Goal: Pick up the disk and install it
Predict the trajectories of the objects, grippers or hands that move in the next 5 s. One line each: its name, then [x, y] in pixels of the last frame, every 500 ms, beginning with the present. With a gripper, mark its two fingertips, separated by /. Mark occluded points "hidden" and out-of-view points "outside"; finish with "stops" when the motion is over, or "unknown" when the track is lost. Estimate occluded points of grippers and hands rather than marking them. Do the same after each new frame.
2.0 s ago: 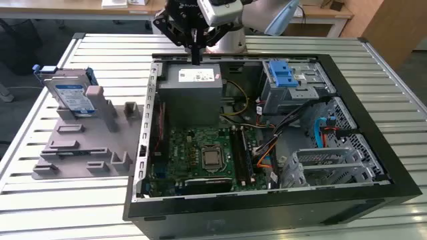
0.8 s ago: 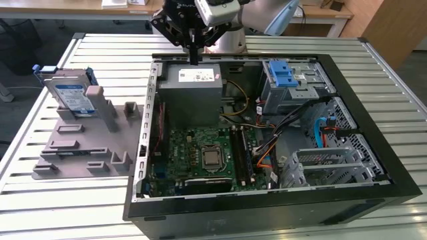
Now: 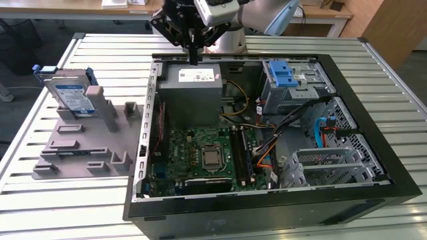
black robot gripper: [191, 64]/[195, 64] [191, 64]/[195, 64] [188, 64]/[192, 64] [186, 64]/[190, 64] [184, 64]/[188, 64] [182, 64]/[186, 64] [181, 64]/[185, 64] [179, 64]/[183, 64] [177, 64]/[181, 64] [174, 64]/[178, 64] [171, 64]/[175, 64]

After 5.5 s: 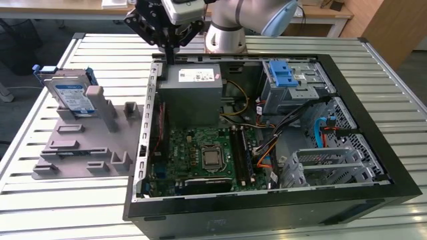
black robot gripper: [169, 63]/[173, 63] [165, 63]/[169, 63] [162, 63]/[166, 63] [157, 62]/[161, 62] [156, 62]/[160, 62] [156, 62]/[160, 62] [154, 62]/[158, 62] [152, 61]/[156, 61] [149, 60]/[153, 60] [146, 60]/[150, 60] [143, 59]/[147, 59]

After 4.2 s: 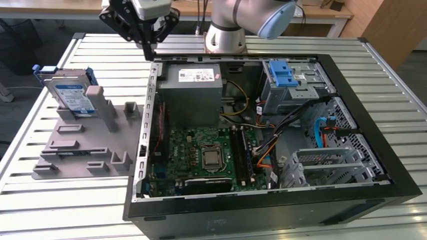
black robot gripper: [147, 60]/[151, 60] [145, 59]/[149, 59] [142, 59]/[146, 59] [140, 58]/[144, 58] [137, 57]/[141, 57] [135, 57]/[139, 57] [132, 56]/[136, 56] [130, 55]/[134, 55] [127, 55]/[131, 55] [125, 54]/[129, 54] [123, 53]/[126, 53]

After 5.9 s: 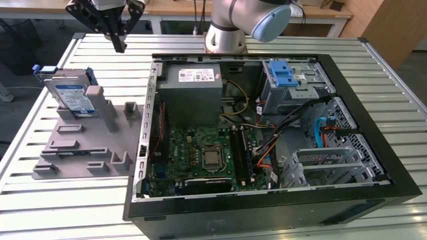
black robot gripper: [118, 52]/[122, 52] [116, 52]/[120, 52] [113, 51]/[117, 51] [111, 51]/[115, 51] [111, 51]/[115, 51] [111, 51]/[115, 51] [110, 51]/[114, 51] [108, 51]/[112, 51] [104, 51]/[108, 51] [101, 51]/[105, 51] [100, 51]/[104, 51]

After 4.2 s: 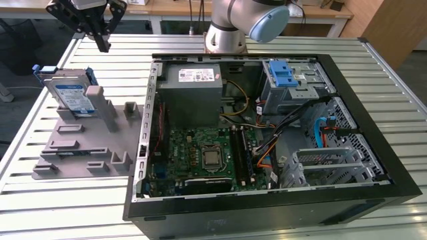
black robot gripper: [102, 51]/[106, 51] [101, 51]/[105, 51] [98, 51]/[102, 51] [94, 52]/[98, 52] [90, 52]/[94, 52] [86, 52]/[90, 53] [82, 53]/[86, 53] [77, 53]/[81, 54] [73, 53]/[77, 54] [70, 54]/[74, 55] [64, 54]/[68, 55]

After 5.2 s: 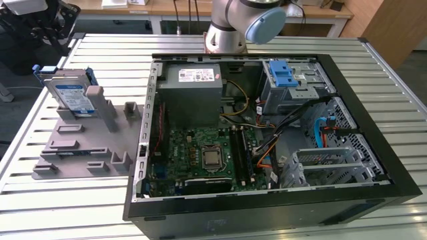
black robot gripper: [61, 55]/[65, 55] [55, 56]/[59, 57] [50, 57]/[54, 58] [47, 58]/[51, 58] [44, 58]/[48, 59] [41, 59]/[45, 60] stops

